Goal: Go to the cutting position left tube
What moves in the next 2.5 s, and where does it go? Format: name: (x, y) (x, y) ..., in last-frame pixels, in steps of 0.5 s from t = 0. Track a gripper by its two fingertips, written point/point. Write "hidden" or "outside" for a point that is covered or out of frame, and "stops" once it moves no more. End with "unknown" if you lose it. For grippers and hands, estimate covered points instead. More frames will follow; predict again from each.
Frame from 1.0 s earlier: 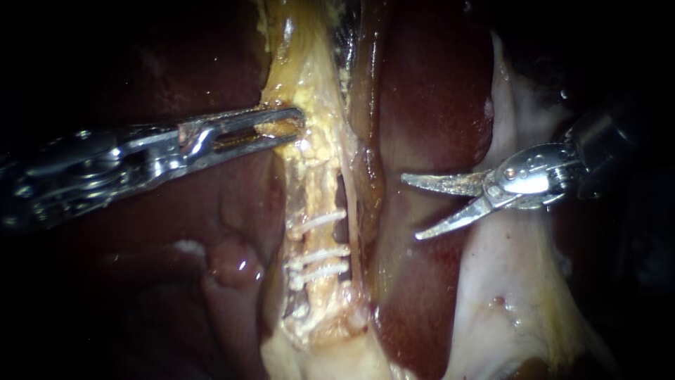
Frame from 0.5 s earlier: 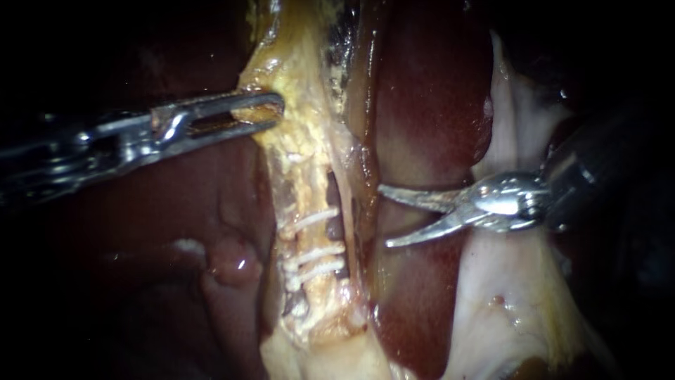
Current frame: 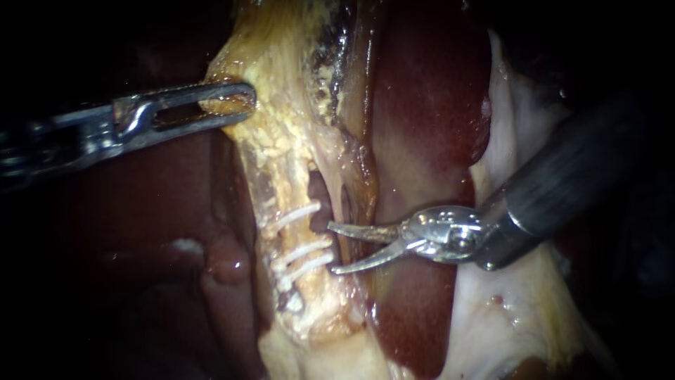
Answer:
right gripper: (328, 225)/(332, 270) (312, 220)/(315, 262) (303, 225)/(293, 265) (274, 239)/(277, 280) (251, 243)/(268, 286) (239, 243)/(260, 284)

